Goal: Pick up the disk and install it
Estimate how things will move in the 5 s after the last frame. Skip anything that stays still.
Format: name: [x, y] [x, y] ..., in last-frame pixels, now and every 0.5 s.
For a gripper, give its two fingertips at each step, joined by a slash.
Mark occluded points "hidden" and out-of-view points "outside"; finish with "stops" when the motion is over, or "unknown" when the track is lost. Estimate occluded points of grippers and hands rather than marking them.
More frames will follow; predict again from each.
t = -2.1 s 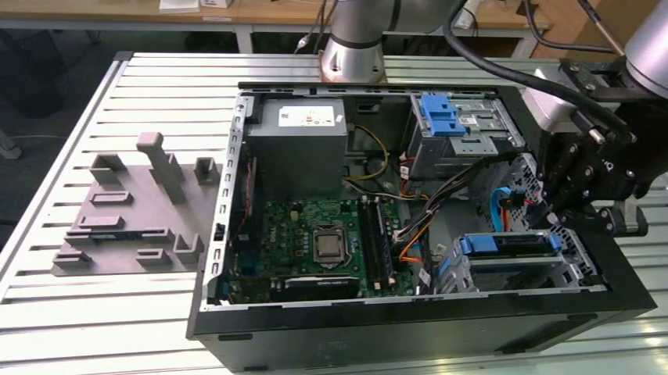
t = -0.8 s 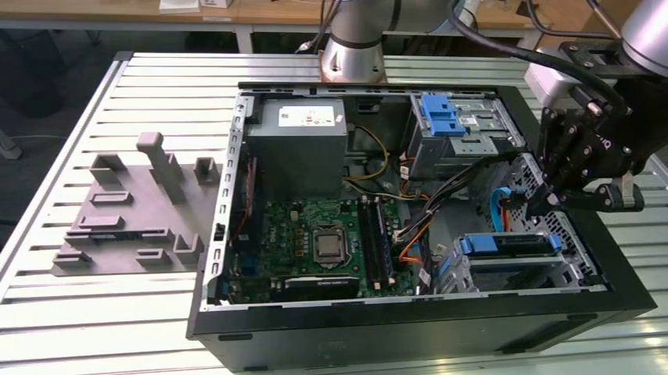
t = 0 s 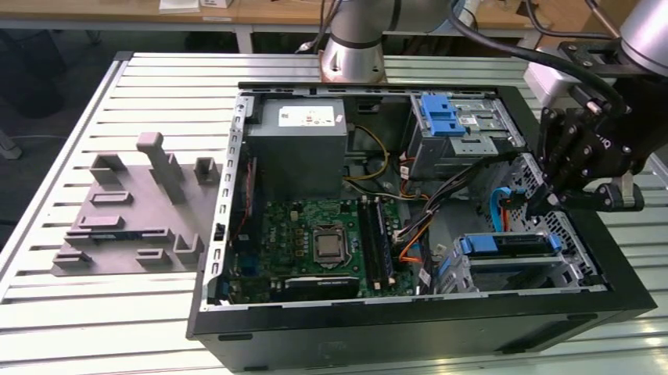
black robot gripper: [525, 208]/[527, 215] [524, 209]/[527, 215] [524, 209]/[527, 216] [523, 210]/[526, 216] [523, 210]/[526, 217] [523, 210]/[526, 217] [522, 211]/[525, 217] [520, 211]/[523, 218] [519, 215]/[523, 221] [519, 219]/[522, 225] [519, 223]/[522, 229]

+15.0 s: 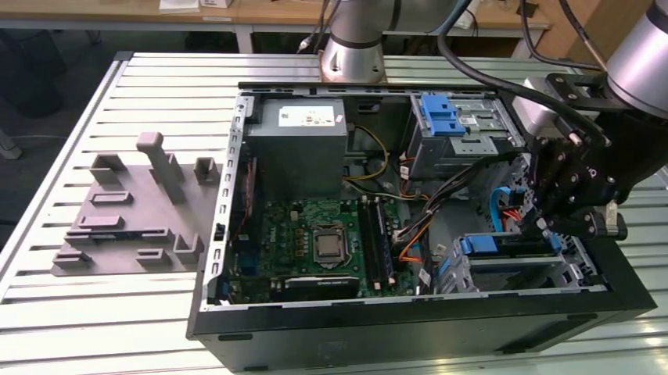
black robot gripper: [520, 229]/[523, 235] [520, 229]/[523, 235] [520, 228]/[523, 234] [521, 226]/[524, 232] [522, 223]/[525, 229] [521, 221]/[524, 227] [520, 218]/[523, 225] [519, 216]/[522, 222] [517, 214]/[521, 220] [516, 211]/[519, 217] [515, 207]/[518, 213]

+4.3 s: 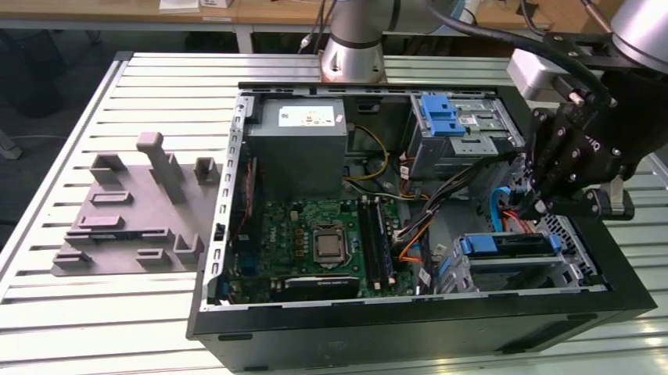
black robot gripper: [517, 213]/[520, 219] [515, 209]/[518, 215] [514, 205]/[517, 211] [512, 201]/[516, 207] [511, 196]/[514, 202] [511, 192]/[514, 199] [510, 192]/[514, 198] [510, 192]/[513, 198] [509, 194]/[512, 201] [507, 196]/[510, 203] [501, 201]/[504, 207]

